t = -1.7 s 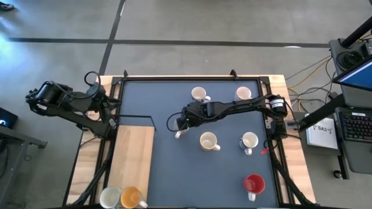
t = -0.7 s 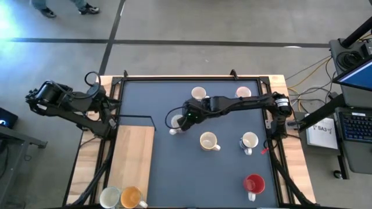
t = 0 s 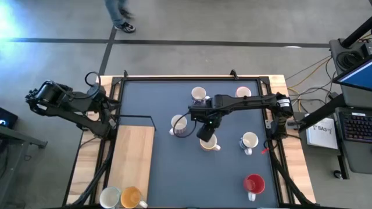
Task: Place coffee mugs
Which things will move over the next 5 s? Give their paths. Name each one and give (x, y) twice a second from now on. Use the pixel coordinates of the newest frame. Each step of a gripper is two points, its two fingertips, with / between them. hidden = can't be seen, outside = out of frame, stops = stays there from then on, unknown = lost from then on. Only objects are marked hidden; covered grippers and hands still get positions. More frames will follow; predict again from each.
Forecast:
pale yellow mug: (209, 142) (202, 141) (196, 140) (187, 139) (185, 145) (180, 152) (177, 155) stops
robot's right gripper: (206, 132)/(209, 128) (205, 135)/(208, 131) (201, 135)/(202, 135) (192, 133)/(192, 133) (191, 140)/(191, 140) (183, 147)/(183, 147) (182, 148)/(182, 148) (180, 153)/(180, 153) (179, 153)/(181, 151) (178, 141)/(180, 139) (179, 130)/(179, 128)

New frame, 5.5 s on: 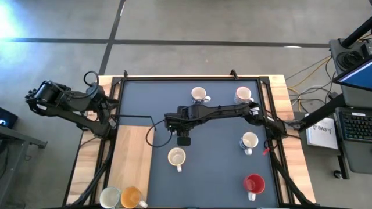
blue patterned mug: (199, 96) (199, 96) (199, 96) (199, 96) (199, 96) (199, 96) (199, 102) (198, 110) (197, 118) (199, 145) (198, 160)
robot's right gripper: (178, 131)/(178, 126) (179, 132)/(180, 129) (175, 138)/(175, 138) (174, 144)/(174, 142) (171, 138)/(172, 134) (185, 110)/(186, 106) (193, 99)/(195, 96) (192, 101)/(193, 99) (192, 119)/(192, 119) (192, 152)/(192, 152) (189, 167)/(190, 166)

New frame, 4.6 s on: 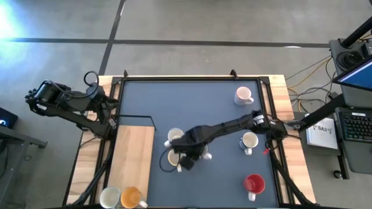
blue patterned mug: (200, 152) (198, 163) (196, 161) stops
pink patterned mug: (244, 96) (244, 96) (244, 96) (244, 96) (244, 96) (244, 96) (244, 96) (245, 96) (238, 99) (216, 112) (208, 126)
robot's left gripper: (120, 102)/(121, 104) (120, 102)/(120, 104) (118, 101)/(119, 103) (118, 101)/(119, 103) (118, 101)/(119, 103) (117, 94)/(118, 96) stops
robot's right gripper: (192, 157)/(192, 157) (189, 167)/(190, 167) (188, 167)/(190, 164) (198, 136)/(202, 133) (222, 100)/(225, 98) (230, 98)/(234, 96) (229, 94)/(234, 92) (233, 92)/(237, 91) (229, 102)/(229, 102) (204, 115)/(204, 115) (195, 136)/(195, 136)

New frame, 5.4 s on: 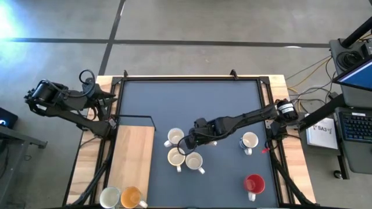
pink patterned mug: (206, 138) (204, 138) (203, 138) (201, 138) (198, 138) (197, 138) stops
robot's left gripper: (117, 96)/(118, 99) (117, 97)/(118, 100) (117, 97)/(118, 100) (117, 98)/(118, 100) (117, 98)/(118, 100) (117, 98)/(118, 100) (117, 97)/(118, 100) (122, 97)/(123, 100) (132, 94)/(134, 96) (148, 99)/(150, 102) (163, 119)/(164, 122)
robot's right gripper: (194, 140)/(194, 140) (189, 143)/(189, 143) (188, 145)/(188, 145) (191, 145)/(192, 145) (188, 145)/(189, 144) (188, 144)/(190, 142) (185, 139)/(187, 135) (207, 124)/(209, 120) (208, 117)/(210, 114) (219, 119)/(220, 117) (221, 120)/(222, 118)

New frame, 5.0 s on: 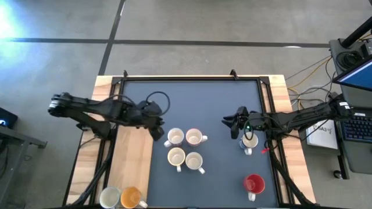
white and lavender mug: (176, 138) (176, 138) (176, 138) (176, 138) (176, 139) (176, 138) (172, 135) (154, 141) (130, 154) (114, 162) (112, 166)
robot's left gripper: (163, 119)/(164, 122) (167, 129)/(169, 131) (169, 129)/(171, 131) (171, 127)/(173, 130) (173, 130)/(175, 133) (178, 132)/(178, 132) (171, 128)/(171, 128) (155, 133)/(155, 134) (128, 147)/(128, 148) (116, 154)/(116, 155) (116, 157)/(116, 158)

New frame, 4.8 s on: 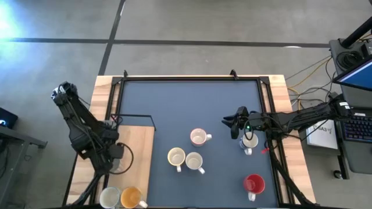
white and lavender mug: (112, 165) (113, 169) (114, 171) (113, 172) (112, 172) (112, 173) (111, 174) (111, 176) stops
robot's left gripper: (116, 157)/(116, 157) (118, 160)/(118, 161) (119, 165)/(119, 166) (119, 167)/(119, 168) (117, 165)/(117, 166) (116, 167)/(115, 168) (114, 168)/(114, 170) (111, 167)/(110, 171) (113, 169)/(112, 172) (114, 167)/(113, 170) (116, 161)/(115, 165)

